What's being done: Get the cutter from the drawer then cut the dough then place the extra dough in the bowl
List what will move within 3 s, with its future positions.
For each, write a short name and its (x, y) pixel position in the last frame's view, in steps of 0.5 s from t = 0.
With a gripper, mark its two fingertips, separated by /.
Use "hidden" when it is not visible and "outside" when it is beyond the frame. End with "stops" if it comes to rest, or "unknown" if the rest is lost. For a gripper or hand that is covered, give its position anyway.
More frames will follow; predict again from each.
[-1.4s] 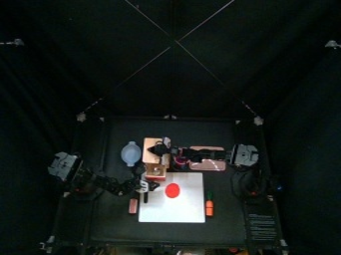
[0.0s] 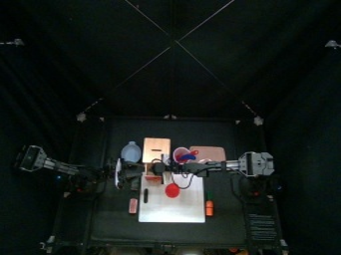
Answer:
robot's left gripper: (139, 163)/(138, 174) (136, 160)/(136, 171) (136, 160)/(136, 171) (135, 160)/(135, 171) (135, 159)/(135, 170) (134, 158)/(135, 169) (134, 157)/(135, 167)
robot's right gripper: (151, 172)/(151, 172) (153, 178)/(153, 168) (156, 173)/(156, 164) (156, 175)/(156, 166) (154, 175)/(155, 166) (154, 173)/(154, 169) (156, 176)/(156, 171)

